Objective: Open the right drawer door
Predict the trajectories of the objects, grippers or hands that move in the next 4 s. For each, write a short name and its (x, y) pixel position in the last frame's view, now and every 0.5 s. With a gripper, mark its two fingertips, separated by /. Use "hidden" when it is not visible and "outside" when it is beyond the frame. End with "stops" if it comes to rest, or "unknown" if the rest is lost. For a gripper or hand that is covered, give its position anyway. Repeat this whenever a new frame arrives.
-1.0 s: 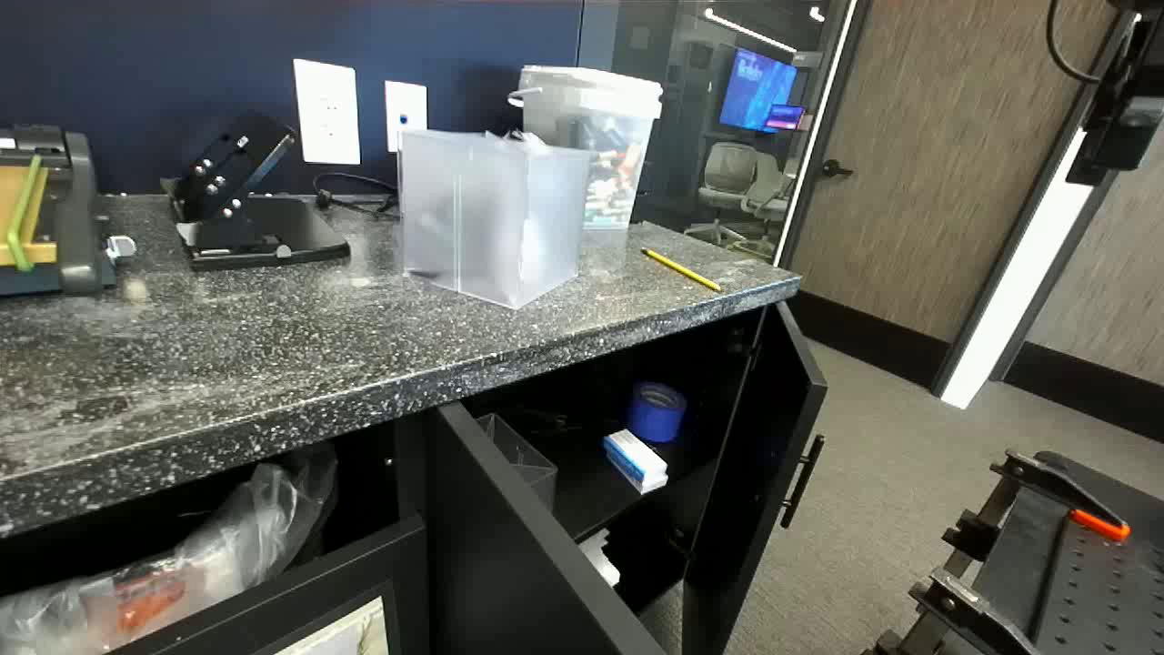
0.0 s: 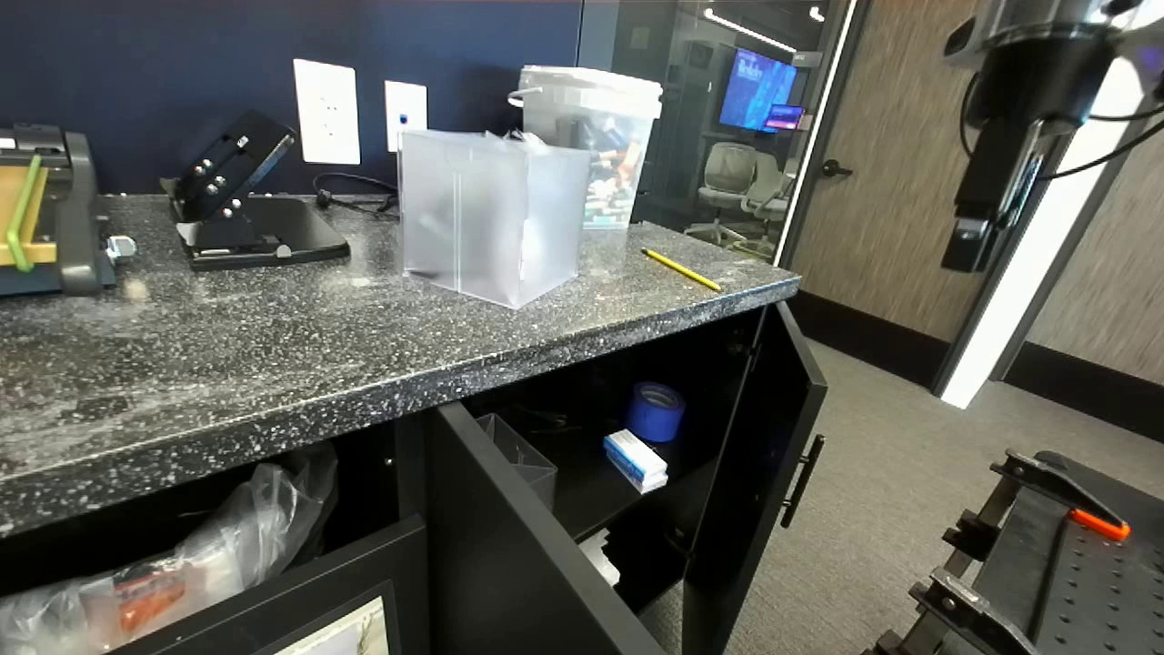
black cabinet door: (753, 488) (753, 488) (753, 488) (760, 489) (797, 493) (819, 484) (806, 491) (811, 488) (818, 484)
robot gripper: (957, 269)/(977, 266) (789, 349)/(844, 352) (735, 364)/(795, 371) (739, 397)/(802, 406) (814, 420)/(870, 416) (857, 445)/(910, 435) (839, 460)/(894, 443) (863, 428)/(910, 406) (868, 428)/(915, 408)

